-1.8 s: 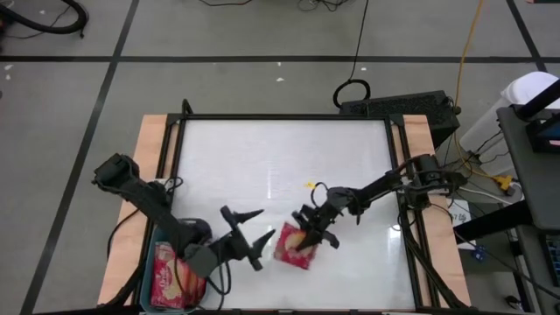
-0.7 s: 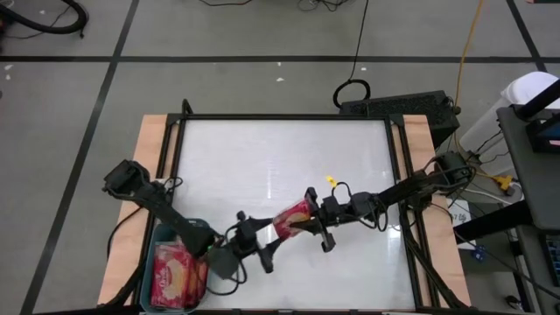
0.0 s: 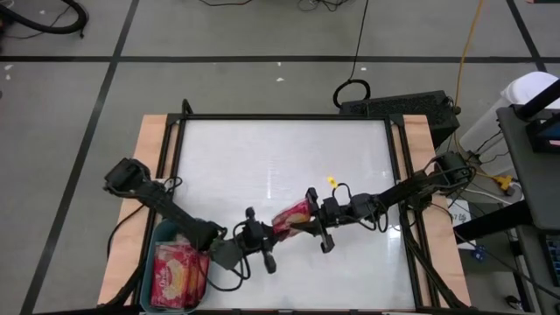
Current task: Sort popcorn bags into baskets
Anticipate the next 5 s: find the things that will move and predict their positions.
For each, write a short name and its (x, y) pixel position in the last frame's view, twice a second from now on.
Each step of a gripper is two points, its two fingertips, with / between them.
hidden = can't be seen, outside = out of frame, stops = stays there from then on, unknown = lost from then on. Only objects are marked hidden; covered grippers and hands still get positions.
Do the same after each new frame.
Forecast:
red popcorn bag: (292, 219) (260, 237) (210, 255) (183, 262) (168, 267) (186, 272) (216, 270) (248, 267) (249, 267) (250, 266) (250, 253)
robot's left gripper: (289, 228)/(290, 230) (258, 245)/(258, 246) (206, 264)/(206, 265) (170, 276)/(171, 276) (161, 273)/(162, 274) (154, 271)/(157, 276) (189, 250)/(190, 254) (204, 236)/(205, 239) (212, 235)/(213, 239) (237, 236)/(238, 241) (245, 234)/(250, 252)
robot's right gripper: (290, 224)/(289, 221) (288, 233)/(286, 221) (294, 250)/(291, 238) (298, 257)/(294, 245) (298, 256)/(294, 244) (298, 256)/(294, 244) (284, 250)/(282, 239) (257, 256)/(258, 243) (267, 268)/(267, 253) (265, 254)/(265, 254) (261, 241)/(261, 241)

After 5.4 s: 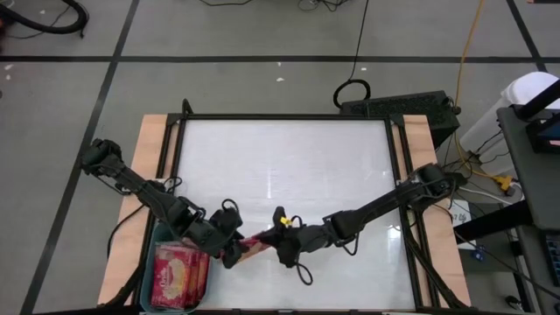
red popcorn bag: (245, 249) (232, 260) (175, 271) (176, 242) (166, 251) (162, 250) (162, 246) (166, 244) (168, 251) (169, 261) (168, 265)
robot's left gripper: (244, 238)/(249, 249) (232, 259)/(233, 261) (184, 265)/(185, 266) (178, 242)/(179, 243) (167, 249)/(168, 250) (162, 249)/(164, 251) (156, 243)/(166, 250) (145, 236)/(154, 241) (159, 252)/(159, 252) (162, 272)/(162, 272) (169, 271)/(169, 272)
robot's right gripper: (257, 238)/(257, 238) (260, 232)/(259, 227) (299, 217)/(299, 206) (309, 218)/(309, 207) (307, 219)/(307, 208) (289, 236)/(288, 225) (285, 240)/(284, 229) (286, 240)/(284, 229) (286, 240)/(284, 229) (286, 244)/(284, 232) (288, 247)/(285, 236)

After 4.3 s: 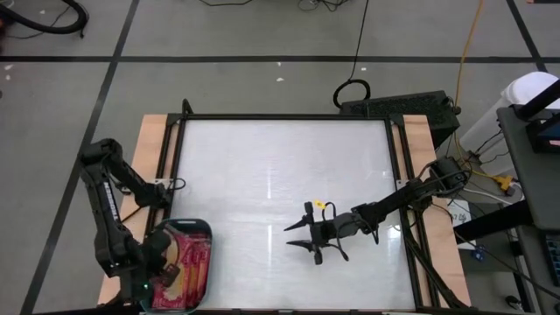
red popcorn bag: (169, 259) (168, 263) (168, 267) stops
robot's left gripper: (161, 266)/(161, 266) (167, 272)/(167, 273) (206, 250)/(206, 250) (260, 204)/(260, 205) (279, 189)/(279, 190) (274, 181)/(274, 181) (253, 182)/(253, 183) (236, 182)/(236, 183) (233, 186)/(233, 186) (232, 190)/(232, 190) (232, 191)/(232, 191)
robot's right gripper: (286, 242)/(284, 231) (287, 245)/(285, 234) (289, 247)/(287, 237) (301, 225)/(301, 224) (327, 205)/(327, 205) (338, 192)/(338, 192) (340, 192)/(340, 192) (341, 188)/(341, 188) (345, 193)/(345, 193) (347, 184)/(347, 184) (349, 183)/(349, 183)

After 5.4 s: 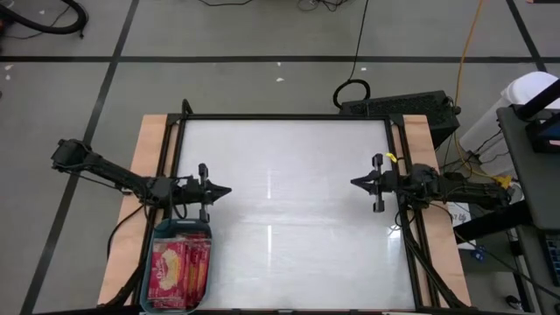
robot's left gripper: (232, 191)/(232, 191) (228, 194)/(228, 195) (220, 188)/(220, 188) (218, 181)/(218, 182) (220, 180)/(220, 181) (220, 175)/(220, 176) stops

